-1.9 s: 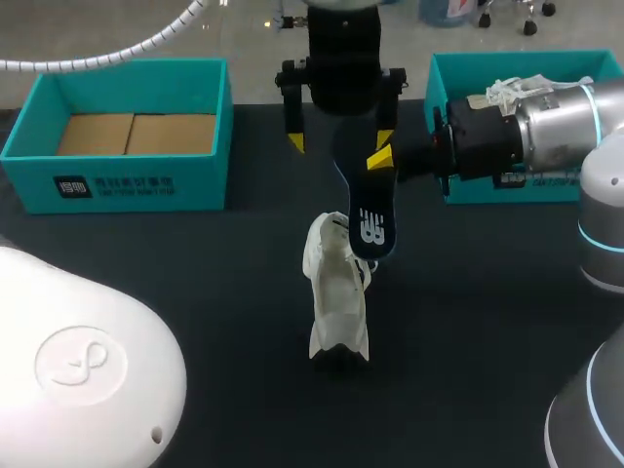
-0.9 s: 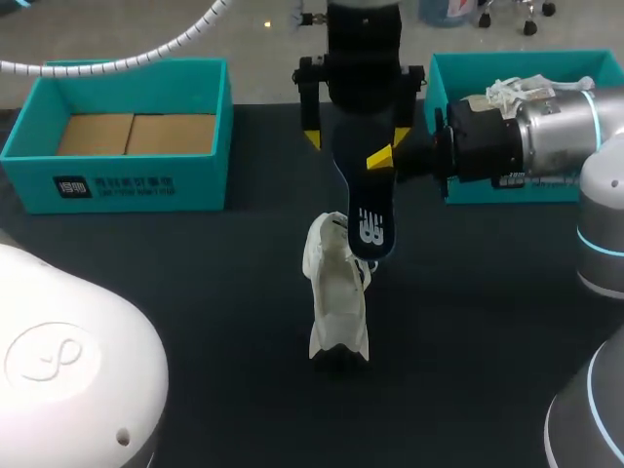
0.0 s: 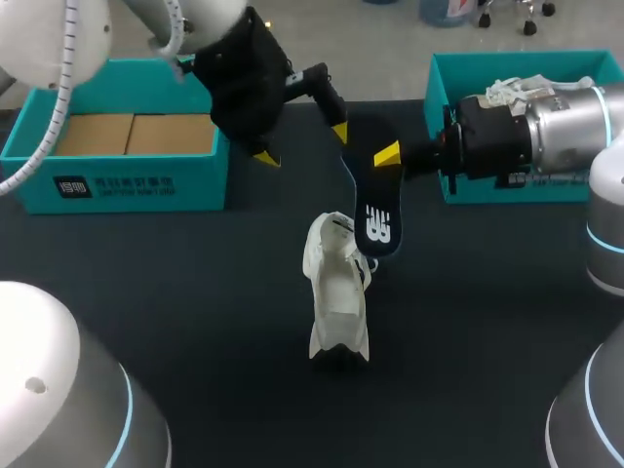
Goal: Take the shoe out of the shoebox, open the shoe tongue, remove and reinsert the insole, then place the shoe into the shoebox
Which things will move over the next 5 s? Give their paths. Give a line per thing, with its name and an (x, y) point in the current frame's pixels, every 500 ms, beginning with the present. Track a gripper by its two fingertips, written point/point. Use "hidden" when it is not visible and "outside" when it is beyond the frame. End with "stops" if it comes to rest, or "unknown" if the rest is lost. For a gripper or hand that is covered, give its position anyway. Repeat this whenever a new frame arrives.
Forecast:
black and blue insole: (373, 181) (373, 177) (375, 165) (374, 162) (371, 164) (369, 166) (369, 166) (371, 169) (371, 174) stops
robot's left gripper: (341, 139)/(282, 160) (328, 131)/(280, 162) (326, 130)/(291, 173) (321, 124)/(305, 168) (333, 141)/(329, 163) (350, 131)/(348, 148) (360, 138)/(360, 145) (361, 146)/(361, 150) stops
robot's right gripper: (374, 164)/(375, 166) (374, 163)/(374, 165) (379, 145)/(379, 147) (378, 142)/(378, 144) (370, 144)/(371, 147) (369, 147)/(369, 150) (371, 147)/(371, 150) (373, 144)/(373, 152) (401, 136)/(409, 178) (405, 132)/(416, 181) (444, 156)/(461, 199)

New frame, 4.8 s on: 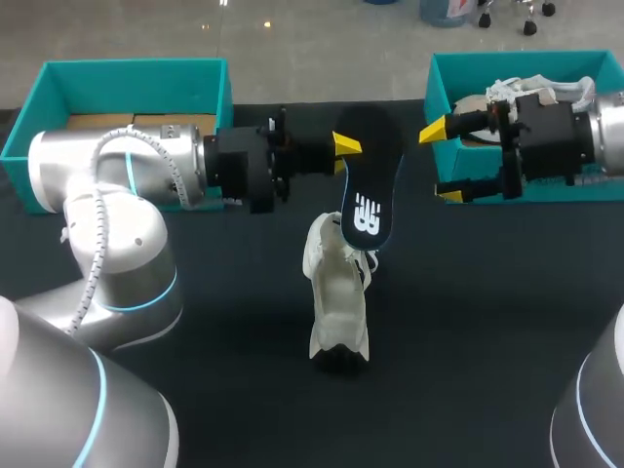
black and blue insole: (371, 175) (371, 175) (371, 175) (361, 184) (349, 195) (337, 206) (330, 227) (326, 245) (325, 248) (323, 264) (327, 269)
robot's left gripper: (358, 150)/(358, 153) (358, 150)/(358, 153) (358, 150)/(358, 153) (358, 150)/(358, 153) (362, 159)/(362, 162) (338, 184)/(337, 189) (325, 234)/(324, 238) (319, 254)/(318, 258) (319, 257)/(318, 261) (313, 267)/(313, 271) (318, 273)/(318, 277)
robot's right gripper: (420, 141)/(433, 188) (478, 172)/(495, 215) (515, 190)/(537, 230) stops

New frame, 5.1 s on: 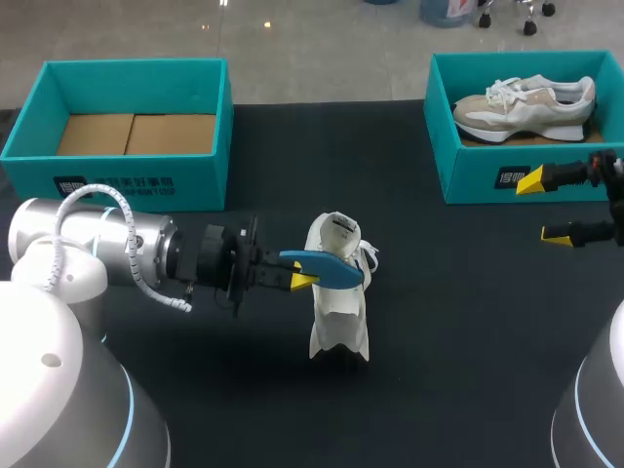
black and blue insole: (328, 270) (319, 270) (323, 273) (328, 276) (332, 280) (333, 288) (332, 292) (334, 290) (337, 290) stops
robot's left gripper: (318, 273)/(318, 277) (311, 270)/(310, 273) (312, 271)/(311, 274) (318, 272)/(318, 276) (326, 281)/(325, 284) (329, 285)/(329, 289) (326, 289)/(325, 292) (326, 286)/(326, 289) (328, 279)/(328, 282) (328, 284)/(328, 288) (331, 278)/(329, 294)

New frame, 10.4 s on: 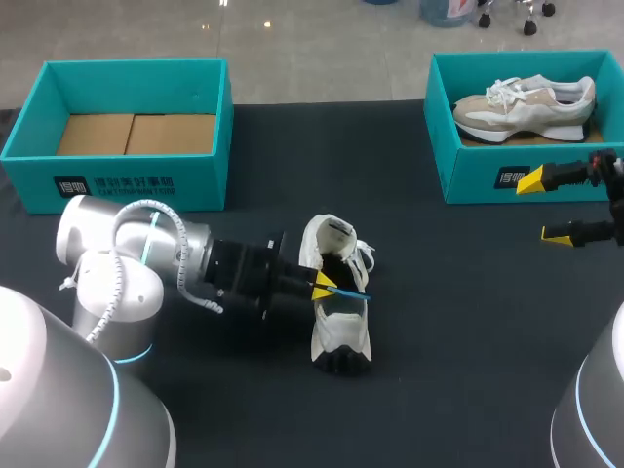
robot's left gripper: (334, 290)/(334, 292) (339, 280)/(335, 298) (335, 293)/(334, 296) (334, 288)/(334, 290) (333, 284)/(329, 300) (335, 302)/(335, 303) (333, 281)/(325, 307) (326, 294)/(326, 295) (321, 286)/(321, 287) (317, 289)/(316, 289) (311, 291)/(311, 292)

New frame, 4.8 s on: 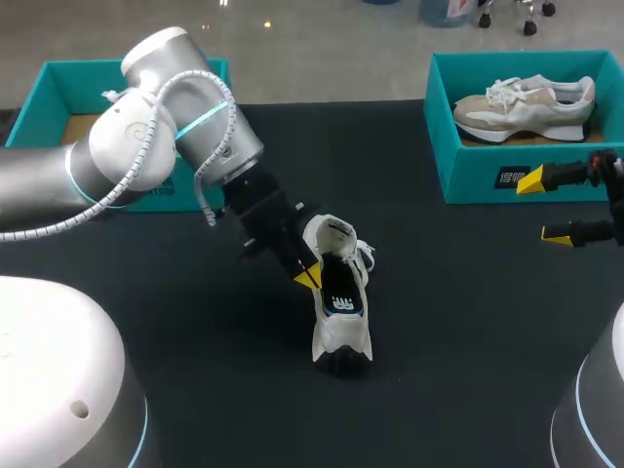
robot's left gripper: (317, 288)/(316, 289) (315, 287)/(314, 287) (327, 294)/(327, 295) (334, 308)/(334, 309) (341, 303)/(341, 303) (351, 312)/(350, 312) (350, 316)/(350, 316) (347, 318)/(346, 318) (352, 314)/(351, 314) (349, 329)/(348, 329) (350, 328)/(349, 328)

